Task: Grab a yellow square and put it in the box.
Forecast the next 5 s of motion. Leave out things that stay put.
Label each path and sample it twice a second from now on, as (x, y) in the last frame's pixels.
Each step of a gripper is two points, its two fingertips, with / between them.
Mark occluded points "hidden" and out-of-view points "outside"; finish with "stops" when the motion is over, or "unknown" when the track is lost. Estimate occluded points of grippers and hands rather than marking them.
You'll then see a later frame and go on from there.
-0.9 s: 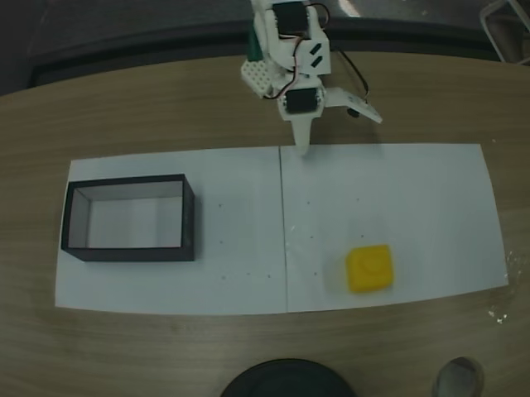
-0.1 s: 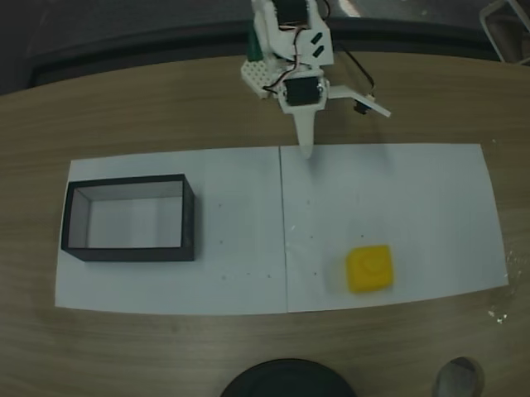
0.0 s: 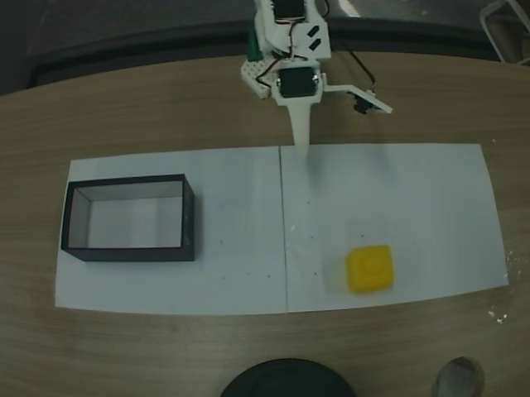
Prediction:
yellow block: (369, 268) (369, 268) (369, 268) (369, 268) (369, 260) (362, 265) (169, 241) (79, 194) (106, 216) (106, 222) (106, 222)
white robot gripper: (303, 159)/(302, 154) (385, 151)/(361, 150) (394, 255)/(376, 220) (381, 293)/(371, 243) (375, 277)/(369, 242) (361, 279)/(362, 248) (146, 241)/(171, 217) (55, 190)/(81, 174) (81, 213)/(106, 197) (95, 213)/(121, 194) (172, 168)/(188, 154)

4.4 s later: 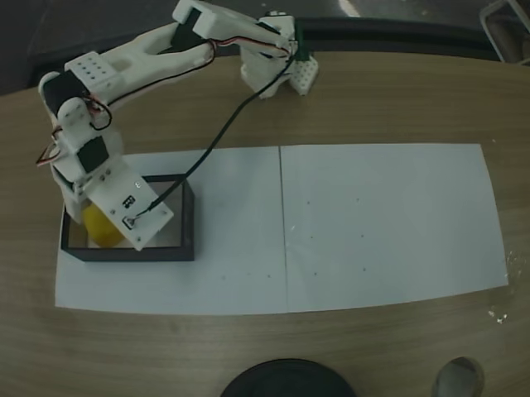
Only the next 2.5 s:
white robot gripper: (79, 222)/(108, 202) (156, 177)/(174, 162) (233, 131)/(241, 123) (295, 100)/(295, 96) (296, 150)/(295, 145) (293, 175)/(293, 169)

